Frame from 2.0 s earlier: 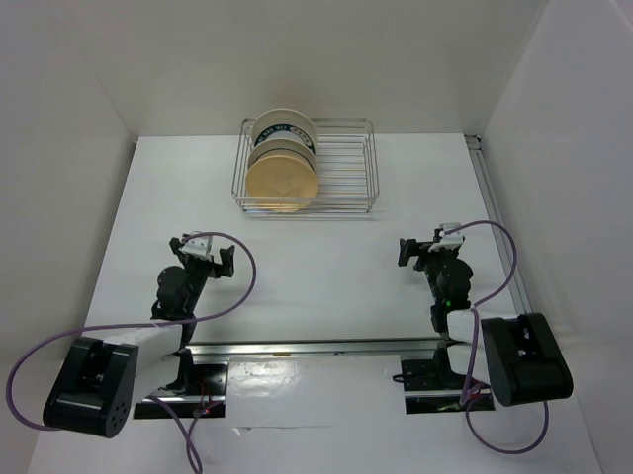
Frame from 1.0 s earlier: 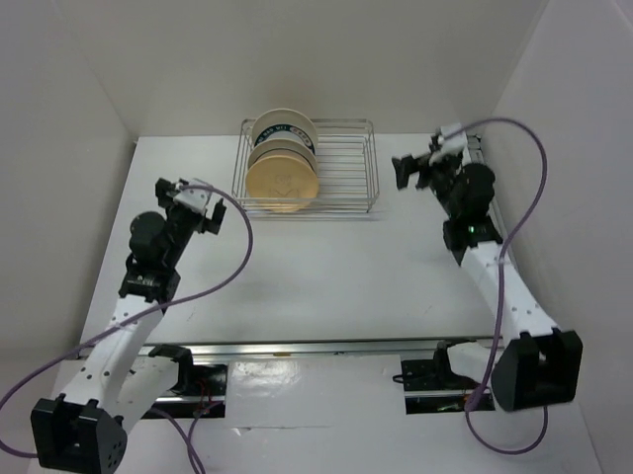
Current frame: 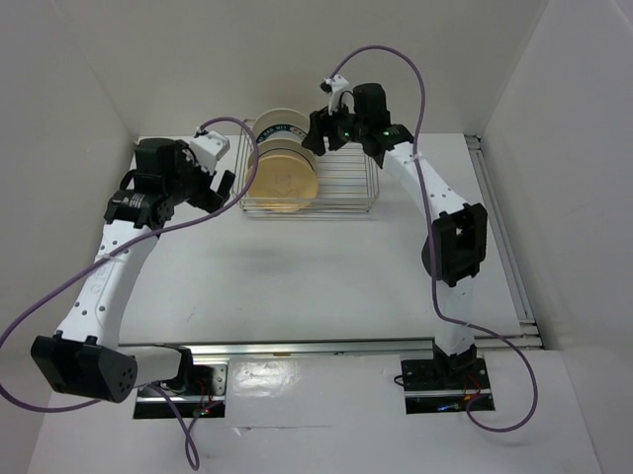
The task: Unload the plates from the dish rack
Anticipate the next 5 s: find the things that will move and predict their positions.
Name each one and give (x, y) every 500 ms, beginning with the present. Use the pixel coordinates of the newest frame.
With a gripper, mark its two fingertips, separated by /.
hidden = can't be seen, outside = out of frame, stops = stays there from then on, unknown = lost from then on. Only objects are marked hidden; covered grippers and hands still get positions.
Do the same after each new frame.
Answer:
orange plate: (282, 184) (282, 184) (281, 177) (279, 171) (287, 124) (294, 240) (297, 281) stops
cream plate: (282, 168) (282, 168) (280, 167) (277, 166) (276, 174) (276, 171) (276, 171) (276, 171) (276, 171) (277, 178) (281, 181)
white plate with green lettered rim: (284, 150) (284, 150) (282, 149) (279, 148) hidden (281, 153) (281, 153) (281, 153) (280, 153) (281, 160) (284, 164)
cream plate: (284, 137) (284, 137) (283, 136) (282, 135) hidden (282, 140) (282, 140) (282, 140) (281, 140) (282, 147) (285, 150)
robot's left gripper: (199, 175)/(229, 194) (200, 180)/(229, 199) (199, 180)/(229, 198) (199, 180)/(229, 198) (198, 181)/(229, 197) (191, 176)/(216, 177) (217, 187)/(232, 186) (229, 197)/(235, 197) (230, 198)/(234, 197) (231, 205)/(235, 204) (234, 213)/(247, 209)
robot's right gripper: (302, 144)/(318, 134) (295, 172)/(310, 163) (302, 167)/(304, 165) (301, 161)/(304, 159) (319, 113)/(321, 112) (318, 230)/(320, 229) (323, 274)/(325, 274) (325, 276)/(327, 276) (327, 275)/(339, 274) (311, 219)/(322, 213) (301, 194)/(313, 190)

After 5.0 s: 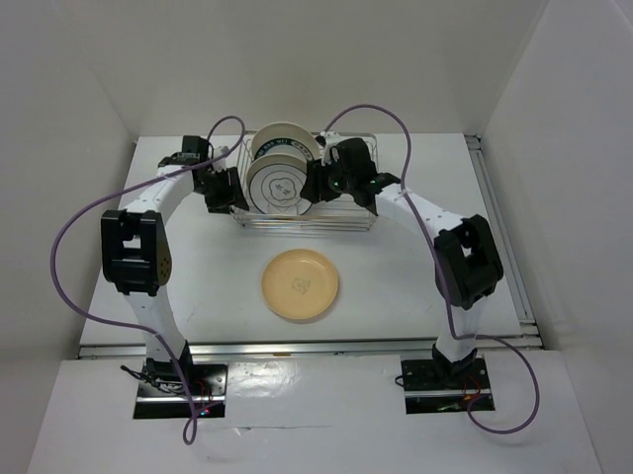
wire dish rack: (306, 182) (306, 182) (305, 183) (305, 185) (305, 185) (306, 185) (311, 186) (311, 186) (312, 186) (312, 186) (321, 182)
white plate with thin dark rings: (281, 189) (282, 189) (280, 187) (282, 173) (323, 157) (403, 198) (429, 218) (427, 222) stops
cream plate: (281, 182) (282, 182) (280, 182) (278, 179) (282, 183) (283, 183) (287, 185) (288, 185) (289, 186) (289, 185) (294, 169)
robot's left gripper: (234, 213)/(249, 208) (231, 213)/(248, 208) (230, 211)/(246, 207) (227, 210)/(243, 207) (230, 212)/(244, 209) (231, 213)/(244, 210) (237, 216)/(248, 214) (233, 210)/(249, 209) (262, 145)/(280, 162) (271, 153)/(280, 163) (270, 151)/(270, 151)
robot's right gripper: (300, 194)/(312, 189) (298, 176)/(310, 171) (299, 180)/(305, 178) (303, 174)/(303, 174) (362, 131)/(362, 131) (456, 222)/(456, 222) (443, 235)/(443, 235) (438, 230)/(448, 257) (424, 202)/(444, 225) (413, 194)/(437, 213) (413, 194)/(438, 213)

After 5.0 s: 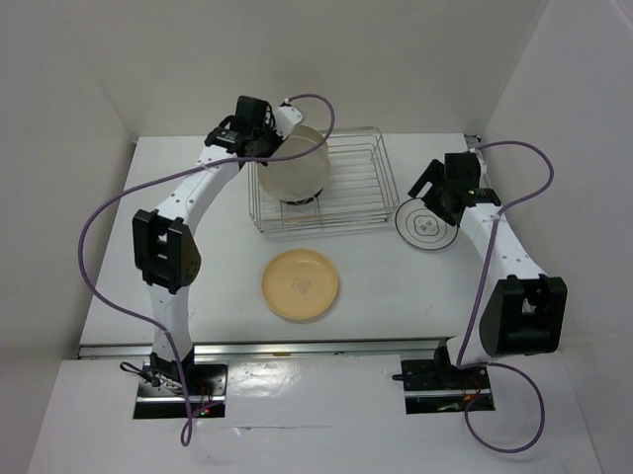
cream plate: (294, 169) (306, 149) (303, 250) (304, 277) (302, 282) stops
small blue patterned plate: (297, 183) (297, 183) (297, 183) (297, 183) (297, 183) (297, 183) (297, 183) (290, 182) (289, 182) (289, 180) (292, 166)
robot's left gripper: (270, 151)/(270, 151) (273, 128)/(273, 128) (272, 248)/(272, 248) (282, 255)/(282, 255) (275, 250)/(283, 260) (275, 214)/(294, 235) (230, 186)/(257, 197) (241, 170)/(266, 185) (274, 154)/(287, 168) (280, 166)/(282, 168) (277, 161)/(277, 161)
robot's right gripper: (413, 194)/(438, 213) (405, 193)/(431, 210) (402, 193)/(428, 209) (400, 198)/(426, 214) (397, 200)/(424, 215) (390, 196)/(417, 209) (386, 194)/(395, 198) (379, 199)/(382, 200) (371, 202)/(382, 205) stops

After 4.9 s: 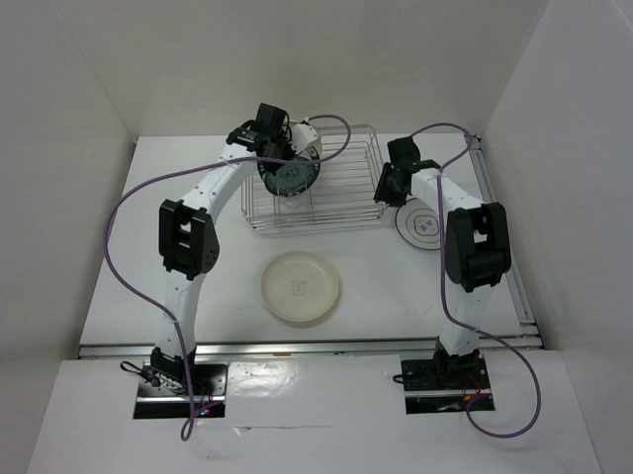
wire dish rack: (313, 179) (305, 182) (301, 185) (301, 185) (301, 185) (301, 185) (301, 185) (301, 185) (301, 184) (314, 170) (319, 169)
small blue patterned plate: (290, 175) (300, 139) (317, 161) (327, 190) (329, 203) (352, 246) (371, 267) (378, 275) stops
white plate with green lettered rim: (289, 163) (281, 169) (279, 171) (279, 171) (279, 171) (279, 171) (279, 171) (279, 171) (279, 170) (286, 161) (301, 134)
robot's left gripper: (280, 165)/(280, 165) (281, 129)/(281, 129) (298, 153)/(298, 153) (309, 180)/(309, 180) (310, 193)/(312, 195) (288, 191)/(307, 206) (271, 152)/(295, 171) (268, 140)/(291, 159) (266, 141)/(278, 154) (275, 148)/(275, 148) (271, 121)/(271, 121)
robot's right gripper: (375, 202)/(384, 205) (368, 206)/(376, 209) (361, 194)/(387, 204) (352, 190)/(376, 190) (345, 210)/(345, 210) (364, 251)/(366, 252) (392, 271)/(393, 272) (382, 277)/(402, 297) (391, 254)/(414, 275) (392, 247)/(417, 266) (368, 235)/(395, 247)

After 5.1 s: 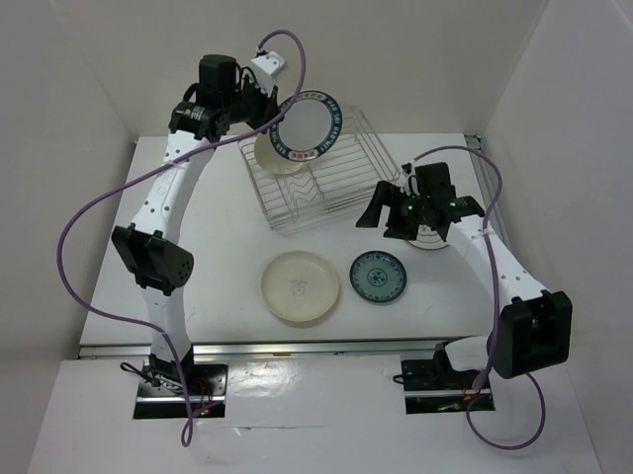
wire dish rack: (319, 170) (319, 170) (319, 170) (319, 170) (320, 170) (320, 170) (313, 172) (306, 171) stops
white plate with thin dark rings: (426, 223) (426, 223) (426, 223) (426, 223) (426, 223) (425, 223) (420, 221) (413, 219) hidden hidden hidden
white plate with green lettered rim: (306, 125) (326, 184) (336, 193) (368, 186) (433, 191) (435, 214) (424, 216) (414, 218) stops
robot's left gripper: (282, 116)/(282, 116) (304, 172)/(304, 172) (307, 181)/(307, 181) (269, 182)/(290, 186) (243, 181)/(267, 188) (246, 187)/(256, 190) (238, 182)/(245, 184) (233, 174)/(240, 176) (225, 155)/(240, 162) (233, 130)/(254, 141) (252, 123)/(264, 131)
robot's right gripper: (358, 224)/(384, 233) (349, 190)/(369, 195) (352, 198)/(352, 198) (387, 192)/(388, 192) (452, 201)/(452, 202) (444, 224)/(445, 224) (435, 223)/(435, 223) (420, 235)/(439, 257) (418, 230)/(438, 250) (417, 226)/(438, 244) (413, 212)/(435, 229)

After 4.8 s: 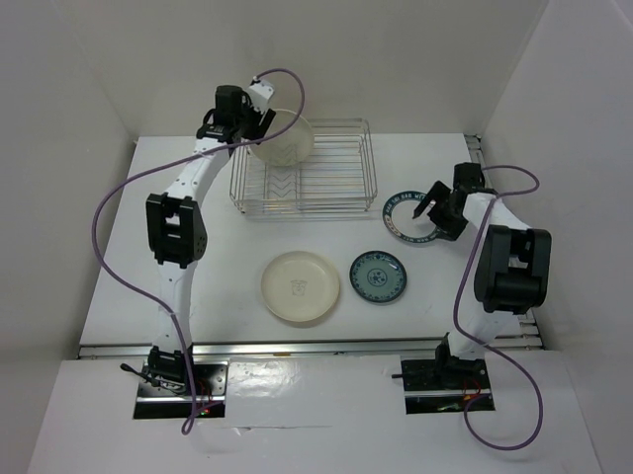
cream plate: (282, 138) (285, 134) (289, 123) (300, 125) (314, 163) (319, 187) (304, 230) (294, 274) (291, 283) stops
robot's left gripper: (243, 116)/(263, 129) (256, 126)/(256, 126) (256, 110)/(256, 110) (267, 113)/(267, 113) (285, 155)/(285, 155) (285, 179)/(285, 179) (244, 156)/(267, 165) (231, 157)/(254, 165) (231, 166)/(253, 177) (226, 180)/(248, 194) (228, 194)/(249, 208)
robot's right gripper: (415, 218)/(436, 236) (411, 213)/(434, 229) (413, 209)/(436, 225) (388, 196)/(414, 205) (340, 177)/(362, 176) (339, 190)/(342, 190) (331, 214)/(335, 213) (311, 267)/(314, 266) (300, 280)/(321, 268) (312, 283)/(337, 267) (315, 281)/(338, 268)

